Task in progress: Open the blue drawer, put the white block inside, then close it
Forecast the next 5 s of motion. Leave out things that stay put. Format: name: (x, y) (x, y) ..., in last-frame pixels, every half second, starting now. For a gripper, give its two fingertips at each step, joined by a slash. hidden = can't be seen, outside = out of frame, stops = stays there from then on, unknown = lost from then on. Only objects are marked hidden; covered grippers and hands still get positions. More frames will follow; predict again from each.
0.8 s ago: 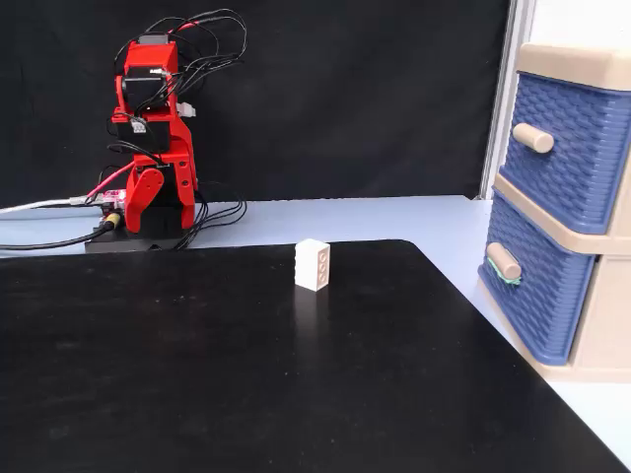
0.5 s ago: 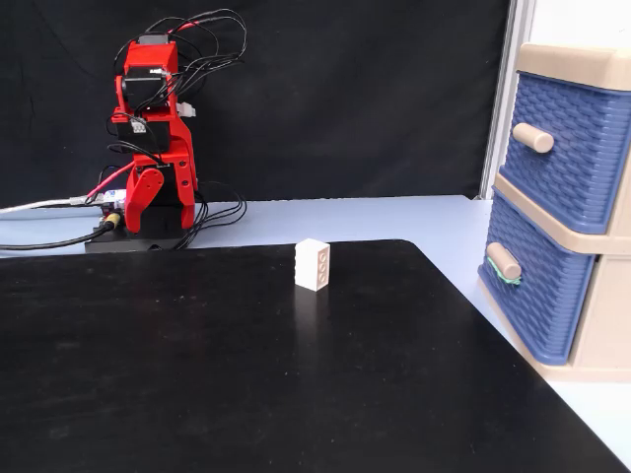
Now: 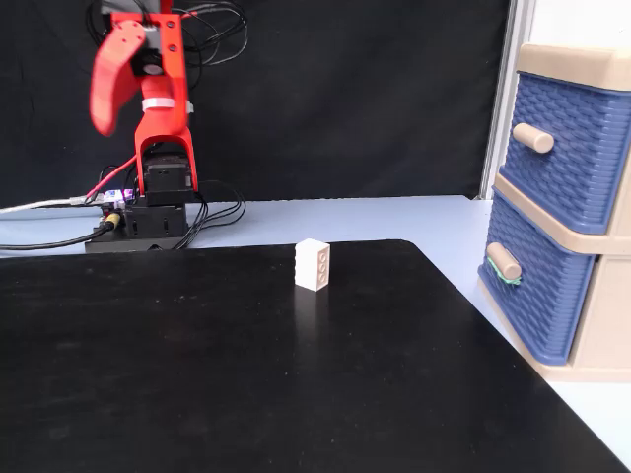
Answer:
white toy block: (312, 264) (312, 264) (312, 264) (315, 263) (317, 263) (317, 263) (310, 262) (294, 259) stops
blue drawer with green-tied handle: (590, 272) (590, 272) (590, 272) (593, 272) (595, 272) (584, 272) (542, 270) (489, 267) stops
red robot gripper: (104, 134)/(177, 132) (300, 242)/(347, 205) (420, 296)/(445, 242) (458, 311)/(483, 259) (487, 312)/(512, 263) (486, 289)/(508, 252) (440, 268)/(457, 244) (347, 241)/(369, 220) (246, 191)/(296, 178) (277, 245)/(316, 235) (285, 260)/(313, 247)

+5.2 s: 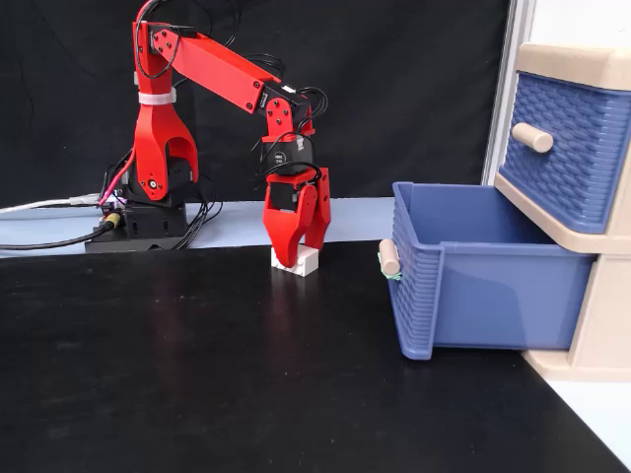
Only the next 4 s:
white toy block: (294, 259) (304, 219) (424, 159) hidden hidden hidden hidden hidden hidden
blue drawer with green-tied handle: (489, 267) (489, 267) (489, 267) (490, 267) (495, 267) (531, 269) (566, 271) (595, 272) (595, 272)
red robot gripper: (288, 266)/(313, 252) (288, 226)/(321, 209) (399, 174)/(442, 147) (373, 185)/(430, 161) (332, 256)/(395, 249) (260, 247)/(325, 243) (187, 239)/(255, 236) (129, 232)/(196, 231) (131, 234)/(186, 234)

